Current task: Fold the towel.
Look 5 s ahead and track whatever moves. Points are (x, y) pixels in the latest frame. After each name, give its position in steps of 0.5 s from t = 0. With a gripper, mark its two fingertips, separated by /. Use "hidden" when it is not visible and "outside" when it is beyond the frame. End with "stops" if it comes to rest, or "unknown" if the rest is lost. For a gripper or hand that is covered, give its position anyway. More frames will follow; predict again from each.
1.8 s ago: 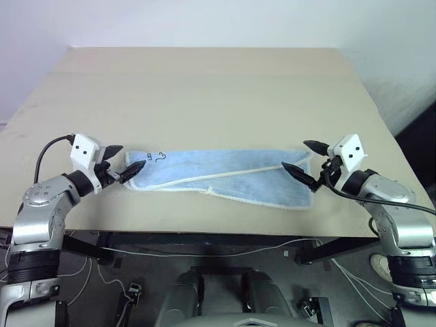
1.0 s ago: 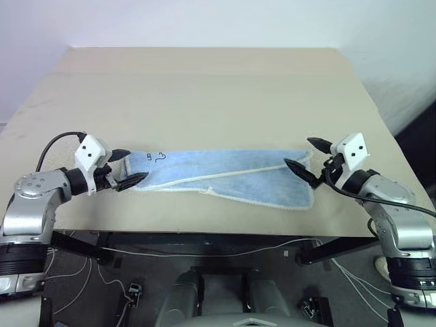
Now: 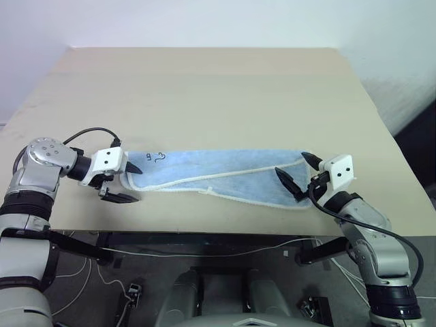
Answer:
light blue towel: (225, 176) (225, 176) (225, 176) (225, 176) (225, 176) (224, 178) (221, 181) (219, 185) stops
left gripper: (143, 173)/(139, 200) (140, 182)/(139, 197) (139, 190)/(139, 192) (141, 189)/(141, 191) (142, 187)/(142, 190) (141, 190)/(141, 194) (137, 199)/(137, 205) (132, 209)/(132, 216) (138, 200)/(140, 215) (140, 193)/(143, 204) (135, 181)/(138, 186)
right gripper: (301, 153)/(275, 168) (293, 150)/(268, 165) (289, 148)/(264, 164) (288, 148)/(264, 165) (287, 149)/(263, 165) (286, 149)/(263, 165) (286, 148)/(262, 164) (285, 147)/(262, 164) (285, 147)/(262, 163) (286, 145)/(262, 163) (293, 137)/(273, 157)

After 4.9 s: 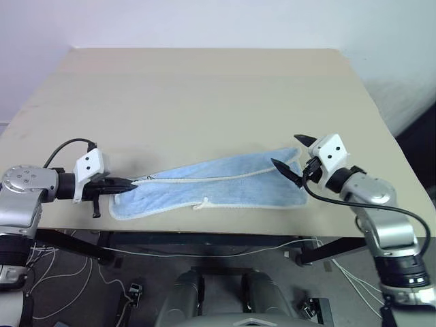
light blue towel: (217, 186) (217, 186) (217, 185) (220, 165) (230, 111) (237, 88) (230, 118) (222, 148) (220, 159) stops
left gripper: (134, 181)/(138, 186) (137, 180)/(140, 185) (139, 179)/(143, 183) (134, 144)/(138, 147) (122, 84)/(125, 87) (122, 76)/(125, 79) (129, 100)/(133, 104) (137, 124)/(140, 128) (137, 132)/(142, 138) (123, 126)/(136, 138) (110, 119)/(129, 138)
right gripper: (294, 136)/(271, 158) (293, 144)/(279, 155) (292, 151)/(287, 152) (308, 126)/(306, 122) (343, 73)/(342, 69) (356, 68)/(357, 63) (336, 103)/(337, 98) (316, 138)/(318, 134) (312, 153)/(310, 150) (320, 156)/(310, 157) (328, 159)/(310, 164)

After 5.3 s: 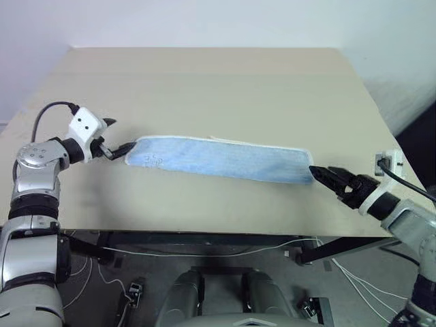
light blue towel: (220, 159) (220, 159) (221, 159) (234, 160) (250, 162) (243, 161) (237, 162) stops
left gripper: (116, 121)/(136, 142) (151, 143)/(164, 168) (165, 154)/(176, 180) (167, 157)/(178, 183) (172, 160)/(182, 185) (175, 161)/(186, 186) (176, 162)/(187, 188) (179, 163)/(190, 189) stops
right gripper: (328, 167)/(309, 166) (306, 186)/(296, 171) (299, 180)/(294, 164) (314, 174)/(314, 168) (318, 168)/(317, 164) (280, 163)/(278, 161) (259, 173)/(257, 171) (256, 164)/(253, 165) (266, 156)/(254, 166) (288, 162)/(286, 161) (269, 151)/(269, 148)

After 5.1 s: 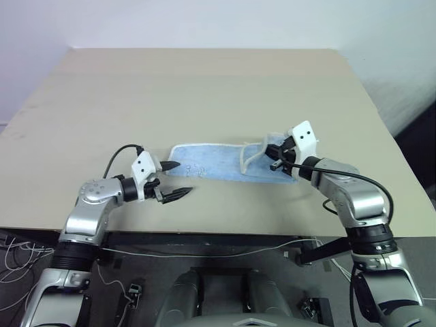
light blue towel: (236, 161) (236, 161) (236, 161) (236, 161) (233, 161) (222, 160) (211, 160) (219, 161) (224, 161) stops
left gripper: (181, 164)/(193, 188) (168, 163)/(187, 181) (168, 170)/(172, 170) (181, 157)/(177, 173) (176, 151)/(172, 170) (159, 151)/(158, 157) (168, 156)/(168, 159) (216, 170)/(216, 172) (243, 173)/(246, 177) (229, 156)/(242, 165) (212, 152)/(213, 154)
right gripper: (263, 148)/(263, 145) (249, 152)/(250, 149) (255, 122)/(257, 119) (258, 121)/(260, 118) (261, 120)/(262, 117) (263, 121)/(264, 118) (269, 127)/(270, 124) (278, 135)/(279, 132) (282, 139)/(283, 136) (272, 140)/(273, 138) (248, 151)/(247, 149)

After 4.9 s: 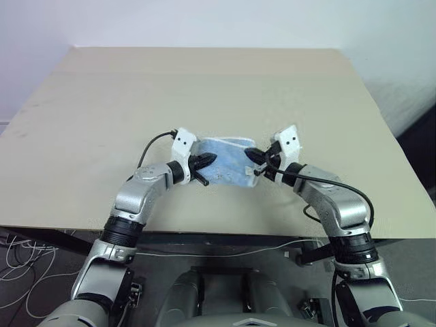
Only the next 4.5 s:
light blue towel: (224, 162) (224, 162) (224, 162) (220, 162) (215, 163) (236, 158) (329, 136) (334, 156) stops
left gripper: (216, 155)/(217, 157) (197, 143)/(198, 146) (177, 150)/(178, 152) (169, 149)/(170, 151) (171, 149)/(172, 151) (176, 150)/(177, 152) (190, 153)/(191, 155) (197, 153)/(198, 155) (204, 157)/(204, 158) (194, 148)/(195, 150)
right gripper: (245, 151)/(245, 149) (261, 149)/(255, 150) (255, 161)/(251, 154) (241, 163)/(237, 156) (223, 162)/(219, 156) (246, 157)/(244, 152) (339, 136)/(339, 131) (347, 169)/(346, 164) (360, 179)/(362, 153) (387, 132)/(362, 116)

